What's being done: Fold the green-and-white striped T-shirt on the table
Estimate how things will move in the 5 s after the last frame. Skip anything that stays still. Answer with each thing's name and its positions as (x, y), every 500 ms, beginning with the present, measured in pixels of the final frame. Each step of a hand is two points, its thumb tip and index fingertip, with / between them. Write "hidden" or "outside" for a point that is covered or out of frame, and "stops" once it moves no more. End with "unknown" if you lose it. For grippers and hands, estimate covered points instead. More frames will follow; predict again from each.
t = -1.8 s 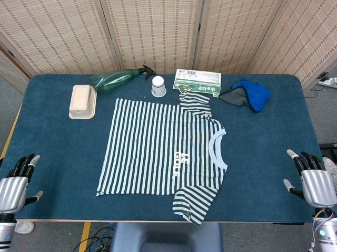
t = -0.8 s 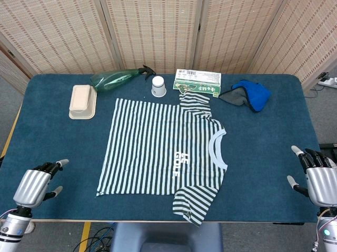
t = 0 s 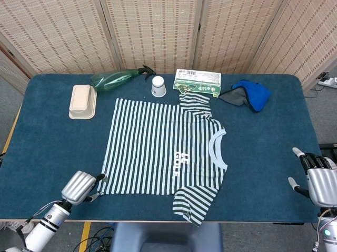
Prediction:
left robot hand: (98, 195)/(106, 181) (101, 196)/(110, 181) (103, 195)/(112, 180) (105, 192)/(112, 179) (106, 187)/(113, 178) (108, 183)/(114, 177) stops
right robot hand: (290, 178)/(294, 149) (290, 179)/(294, 149) (290, 180)/(295, 150) (290, 180)/(295, 151) (289, 180)/(294, 151) (285, 179)/(288, 152) (267, 181)/(264, 158) (239, 188)/(232, 173) (223, 193)/(217, 182) (216, 191)/(211, 181) (214, 191)/(210, 183)

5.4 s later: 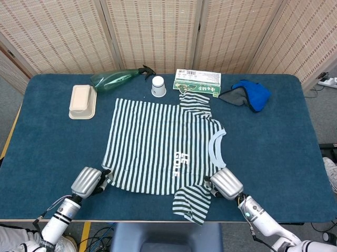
green-and-white striped T-shirt: (165, 152) (165, 159) (165, 170) (165, 178) (164, 186) (164, 188) (165, 180) (166, 174) (166, 170) (166, 169) (166, 167)
left robot hand: (106, 182)/(111, 177) (102, 190)/(107, 185) (92, 205)/(97, 201) (86, 217)/(92, 212) (84, 227)/(89, 222) (86, 227)/(92, 222) (94, 204)/(100, 199) (101, 180)/(106, 176) (103, 168)/(109, 163) (105, 160)/(109, 155) (106, 154)/(110, 149)
right robot hand: (212, 191)/(207, 184) (216, 201)/(212, 194) (225, 213)/(220, 205) (229, 225)/(224, 215) (231, 232)/(226, 223) (231, 233)/(226, 223) (228, 214)/(223, 204) (222, 191)/(219, 181) (218, 179)/(215, 169) (216, 173)/(213, 164) (215, 169)/(212, 160)

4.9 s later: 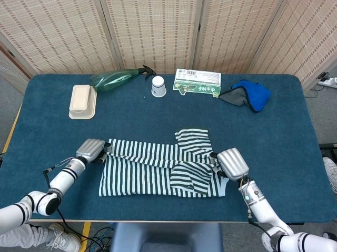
left robot hand: (106, 155)/(110, 150) (105, 152)/(110, 146) (106, 152)/(110, 145) (105, 151)/(110, 144) (104, 150)/(108, 135) (101, 150)/(105, 121) (96, 150)/(98, 120) (91, 152)/(93, 122) (88, 155)/(88, 125) (86, 156)/(86, 125) (85, 155)/(85, 125)
right robot hand: (215, 170)/(212, 161) (214, 166)/(212, 158) (216, 165)/(213, 157) (217, 164)/(215, 155) (219, 161)/(215, 146) (221, 159)/(217, 132) (222, 162)/(215, 135) (215, 181)/(207, 162) (210, 192)/(203, 179) (208, 188)/(202, 178) (206, 182)/(203, 175)

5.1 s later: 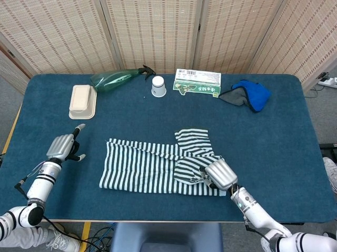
left robot hand: (85, 155)/(84, 125) (81, 156)/(80, 125) (79, 159)/(79, 128) (79, 161)/(78, 131) (79, 163)/(78, 133) (78, 165)/(77, 135) stops
right robot hand: (206, 181)/(203, 175) (208, 148)/(206, 142) (207, 135)/(204, 127) (203, 129)/(198, 114) (198, 134)/(191, 120) (197, 135)/(190, 123) (195, 136)/(189, 125) (195, 136)/(190, 127) (194, 134)/(191, 128) stops

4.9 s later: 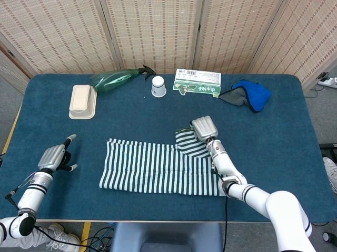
left robot hand: (76, 166)/(75, 135) (78, 166)/(77, 135) (78, 167)/(77, 136) (77, 167)/(77, 137) (77, 168)/(77, 137) (77, 168)/(77, 138) (76, 169)/(75, 139) (77, 169)/(78, 139) (79, 166)/(81, 138) (86, 161)/(96, 144) (97, 162)/(108, 149)
right robot hand: (195, 134)/(192, 129) (196, 142)/(193, 136) (198, 154)/(195, 149) (198, 166)/(193, 160) (197, 171)/(188, 159) (195, 155)/(189, 143) (190, 162)/(181, 150) (193, 166)/(185, 156) (203, 161)/(195, 149) (223, 158)/(217, 145) (230, 161)/(225, 148)

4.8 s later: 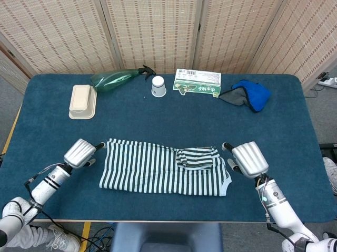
green-and-white striped T-shirt: (164, 169) (164, 169) (164, 169) (164, 169) (164, 169) (164, 169) (164, 169) (165, 169) (167, 169) (177, 168) (183, 168)
left robot hand: (95, 160)/(105, 146) (101, 164)/(113, 152) (103, 165)/(118, 153) (104, 165)/(117, 153) (103, 165)/(115, 154) (106, 167)/(118, 155) (108, 165)/(118, 157) (112, 163)/(118, 158) (116, 162)/(124, 155) (139, 161)/(147, 154) (153, 157)/(161, 150)
right robot hand: (229, 161)/(224, 148) (232, 162)/(226, 149) (233, 162)/(228, 149) (233, 162)/(229, 149) (233, 162)/(229, 149) (235, 162)/(230, 149) (235, 161)/(231, 149) (236, 161)/(231, 148) (239, 159)/(234, 146) (248, 157)/(244, 145) (254, 157)/(250, 144)

